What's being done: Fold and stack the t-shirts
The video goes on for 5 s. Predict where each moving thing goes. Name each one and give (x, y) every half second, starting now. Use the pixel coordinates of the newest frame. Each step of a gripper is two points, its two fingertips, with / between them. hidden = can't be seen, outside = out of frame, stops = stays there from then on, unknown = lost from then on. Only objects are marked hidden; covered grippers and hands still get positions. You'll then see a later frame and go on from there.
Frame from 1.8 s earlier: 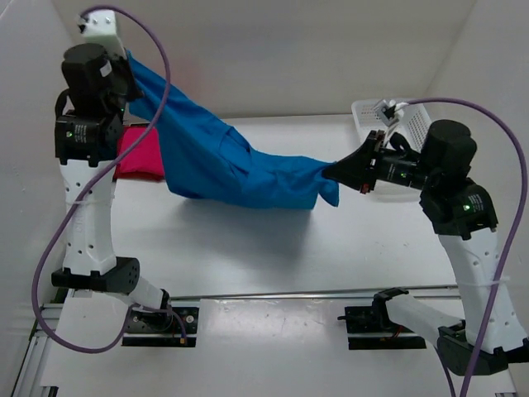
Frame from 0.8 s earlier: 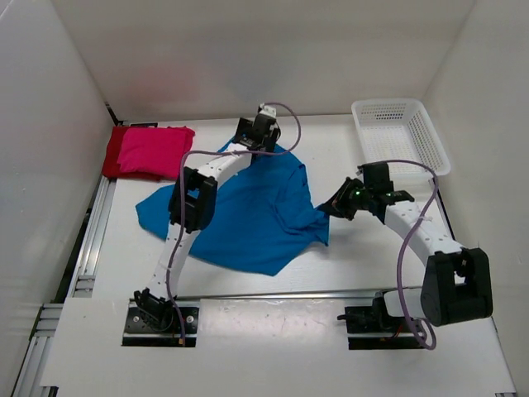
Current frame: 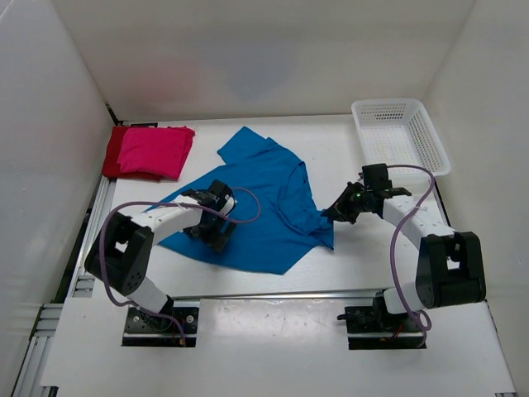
blue t-shirt: (250, 207) (255, 202) (254, 182) (251, 186) (262, 223) (251, 241) (251, 241) (255, 225) (263, 191) (271, 157) (270, 158)
robot's left gripper: (195, 239)/(216, 251) (208, 236)/(208, 236) (212, 156)/(213, 156) (194, 176)/(194, 176) (187, 182)/(190, 182) (182, 167)/(196, 168) (198, 216)/(213, 219) (208, 222)/(212, 223) (210, 227)/(210, 227) (192, 106)/(192, 106) (185, 159)/(185, 159)
robot's right gripper: (322, 215)/(322, 215) (324, 217)/(324, 217) (312, 200)/(312, 200) (323, 166)/(323, 166) (335, 172)/(335, 172) (304, 180)/(304, 180) (301, 184)/(301, 184) (303, 189)/(303, 189) (305, 188)/(305, 188) (342, 98)/(342, 98) (339, 193)/(342, 195)

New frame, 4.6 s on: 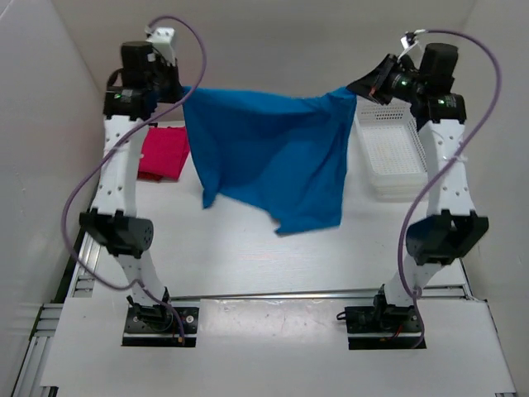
blue t-shirt: (272, 151) (269, 159) (266, 168) (264, 175) (263, 178) (264, 192) (264, 192) (264, 189) (266, 159) (267, 184) (269, 223)
robot's left gripper: (183, 90)/(183, 90) (188, 187)/(188, 187) (184, 233)/(184, 233) (182, 228)/(182, 228) (171, 227)/(171, 227) (167, 232)/(167, 232) (168, 233)/(168, 233) (169, 230)/(169, 230) (147, 95)/(147, 95) (166, 222)/(166, 222) (164, 241)/(164, 241)
robot's right gripper: (346, 87)/(346, 87) (337, 215)/(342, 220) (338, 228)/(349, 234) (324, 216)/(335, 220) (340, 226)/(340, 226) (362, 253)/(367, 256) (336, 261)/(350, 271) (344, 253)/(344, 253) (374, 89)/(374, 89) (354, 241)/(354, 241) (354, 245)/(354, 245)

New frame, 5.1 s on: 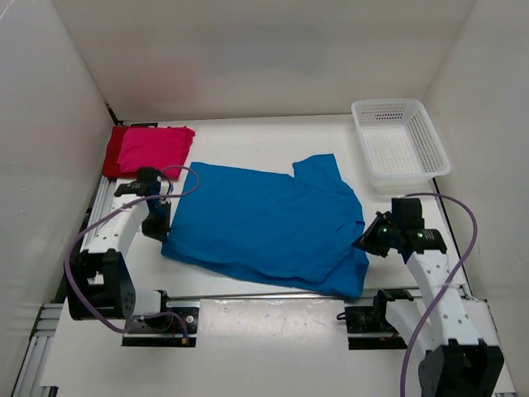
blue t-shirt: (270, 227) (274, 215) (267, 175) (260, 135) (259, 127) (269, 180) (274, 201) (274, 194) (272, 188) stops
robot's left gripper: (164, 240)/(164, 240) (170, 214)/(170, 214) (169, 221)/(169, 221) (176, 135)/(176, 135) (152, 92)/(152, 92) (173, 211)/(173, 211) (170, 231)/(170, 231) (176, 206)/(176, 206) (174, 204)/(174, 204) (171, 204)/(171, 204) (155, 195)/(176, 191)
robot's right gripper: (354, 243)/(354, 243) (357, 224)/(357, 224) (363, 218)/(363, 218) (340, 130)/(340, 130) (367, 94)/(367, 94) (357, 201)/(357, 201) (354, 226)/(354, 226) (359, 183)/(359, 183) (358, 185)/(358, 185) (358, 184)/(358, 184) (347, 169)/(357, 175)

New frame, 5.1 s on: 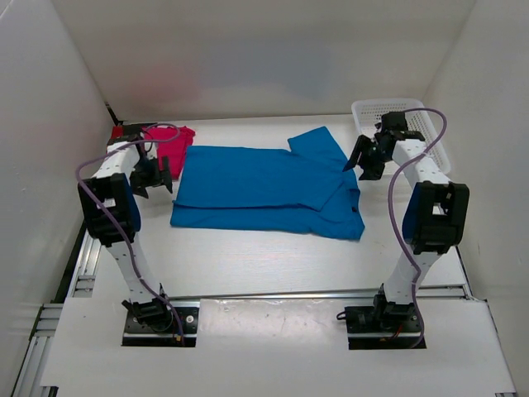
blue t-shirt: (272, 186) (272, 186) (272, 187) (268, 206) (267, 217) (268, 216) stops
robot's left gripper: (149, 197)/(171, 192) (160, 226)/(181, 221) (176, 222)/(176, 222) (157, 233)/(157, 233) (164, 226)/(172, 227) (212, 229)/(227, 242) (214, 217)/(229, 230) (198, 213)/(218, 225) (176, 204)/(200, 211) (158, 235)/(181, 241) (297, 207)/(310, 222)
robot's right gripper: (344, 170)/(358, 178) (339, 223)/(363, 234) (349, 237)/(349, 237) (353, 251)/(353, 251) (352, 266)/(353, 266) (353, 266)/(353, 266) (353, 265)/(353, 266) (356, 265)/(356, 265) (358, 266)/(358, 266) (353, 257)/(371, 273) (363, 267)/(365, 269)

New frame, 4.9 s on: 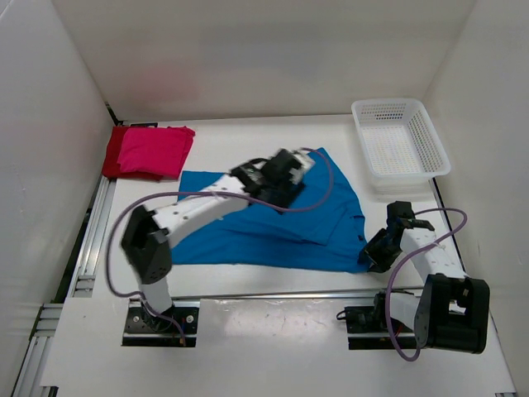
blue t-shirt: (271, 217) (272, 217) (272, 218) (272, 218) (272, 218) (272, 218) (272, 218) (272, 218) (272, 222) (272, 232) (272, 236)
robot's left gripper: (264, 188)/(281, 203) (310, 230)/(322, 245) (323, 232)/(333, 246) (325, 234)/(325, 235) (313, 219)/(315, 220) (288, 193)/(300, 204) (156, 198)/(179, 200) (161, 252)/(186, 252) (175, 257)/(175, 257) (148, 280)/(171, 281) (139, 196)/(166, 193)
robot's right gripper: (360, 262)/(368, 269) (363, 267)/(364, 268) (363, 267)/(363, 267) (363, 267)/(363, 267) (364, 267)/(364, 267) (364, 267)/(364, 267) (363, 267)/(363, 267) (363, 266)/(363, 266) (364, 268)/(364, 268) (364, 261)/(380, 280) (331, 156)/(355, 166)

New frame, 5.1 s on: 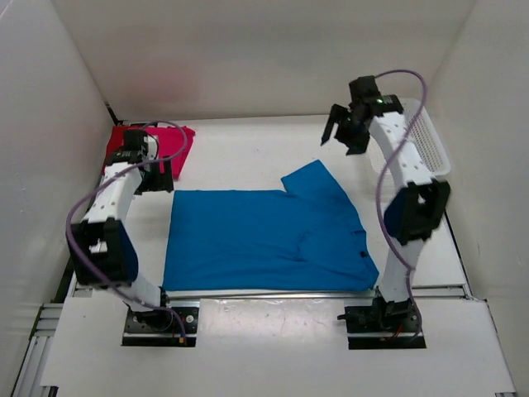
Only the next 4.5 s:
blue t-shirt: (272, 236) (272, 236) (272, 236) (271, 238) (269, 242) (269, 251) (267, 250) (269, 252) stops
robot's left gripper: (142, 194)/(168, 191) (151, 202)/(173, 198) (161, 196)/(182, 192) (181, 191)/(181, 191) (173, 204)/(173, 204) (166, 220)/(166, 220) (172, 199)/(172, 199) (173, 205)/(173, 205) (167, 234)/(167, 234) (164, 234)/(165, 234)
robot's right gripper: (324, 145)/(347, 154) (311, 158)/(329, 166) (316, 165)/(316, 165) (316, 172)/(316, 172) (336, 193)/(336, 193) (349, 238)/(349, 238) (356, 234)/(356, 234) (354, 235)/(354, 235) (355, 249)/(355, 249) (356, 255)/(356, 255)

